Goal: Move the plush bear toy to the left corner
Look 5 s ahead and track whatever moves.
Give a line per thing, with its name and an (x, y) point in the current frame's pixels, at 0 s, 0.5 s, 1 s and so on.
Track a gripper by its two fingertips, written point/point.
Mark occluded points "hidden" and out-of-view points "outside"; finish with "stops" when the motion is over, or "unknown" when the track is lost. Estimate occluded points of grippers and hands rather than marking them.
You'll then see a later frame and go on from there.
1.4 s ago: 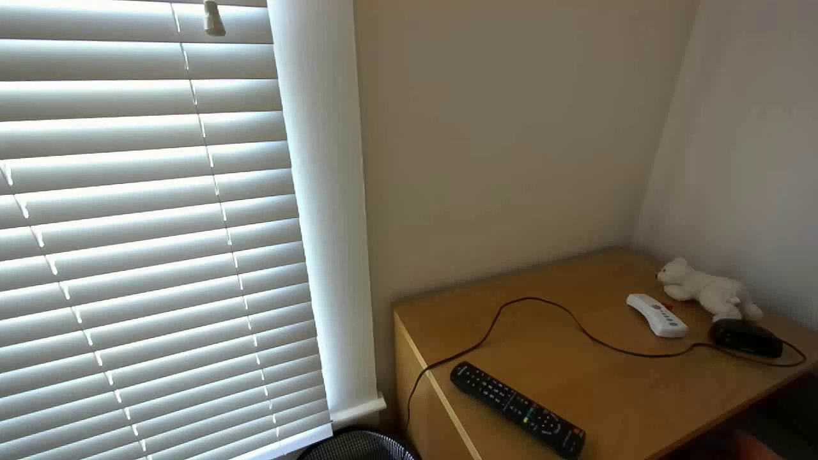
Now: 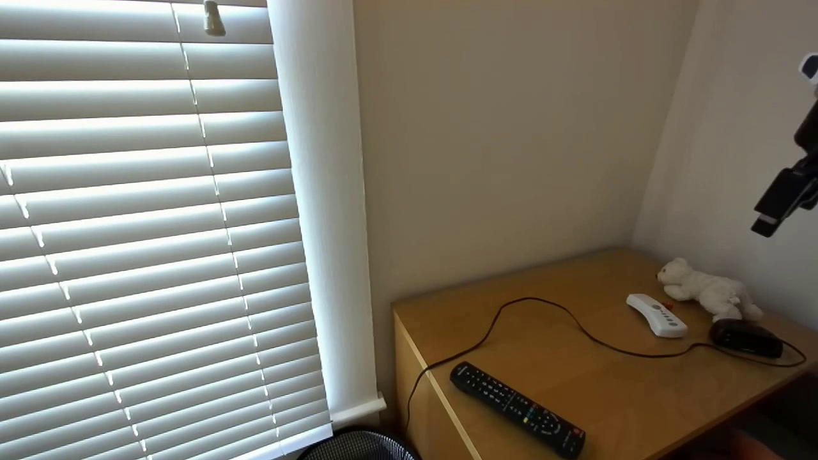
white plush bear: (707, 289) (707, 289) (707, 289) (707, 289) (707, 289) (707, 289) (707, 289) (707, 289) (707, 289) (693, 279) (665, 258)
gripper: (802, 207)/(765, 233) (753, 205)/(719, 220) (787, 221)/(752, 233) (805, 239)/(770, 249) (800, 237)/(766, 248) (772, 265)/(740, 275) (751, 277)/(720, 286) (741, 283)/(711, 290) (734, 289)/(705, 295) (725, 295)/(707, 299) (692, 271)/(687, 273)

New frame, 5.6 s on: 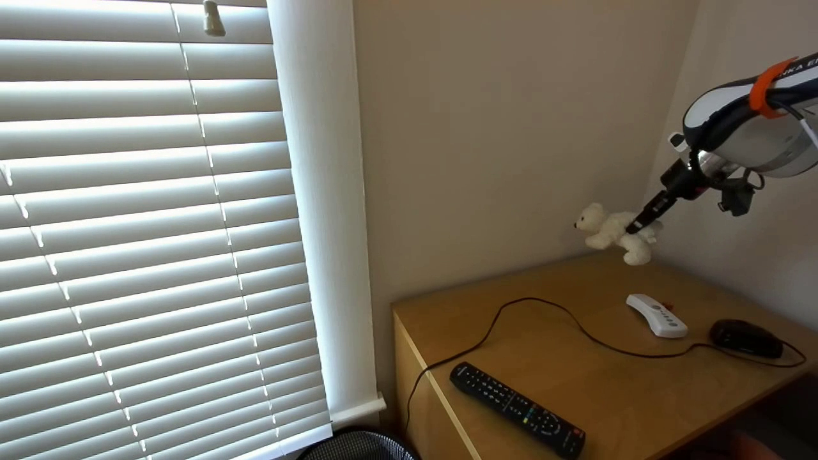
white plush bear: (616, 231) (614, 259) (596, 270) (569, 279) (528, 290) (493, 299) (486, 305) (480, 312) stops
gripper: (633, 232)/(631, 234) (630, 256)/(630, 259) (630, 256)/(631, 259) (576, 284)/(578, 288) (527, 283)/(532, 286) (498, 291)/(502, 295) (480, 305)/(484, 309) (479, 290)/(496, 306) (505, 250)/(517, 266) (587, 225)/(591, 235) (634, 222)/(624, 226)

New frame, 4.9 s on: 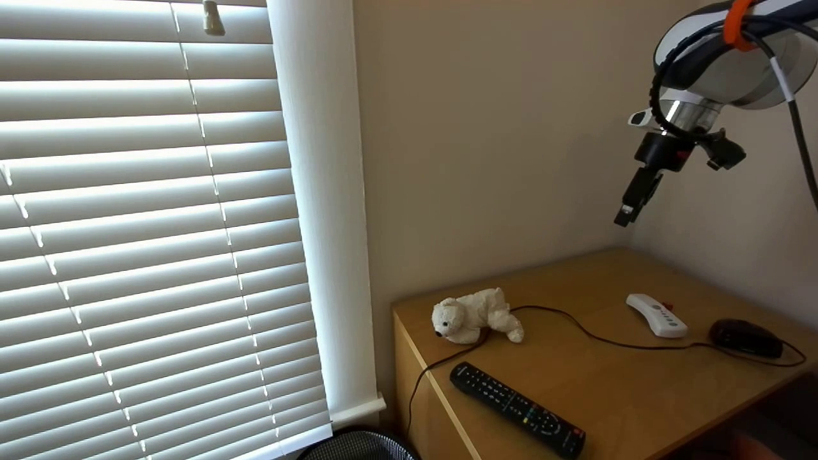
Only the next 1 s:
gripper: (630, 222)/(622, 227) (684, 235)/(659, 239) (787, 257)/(742, 262)

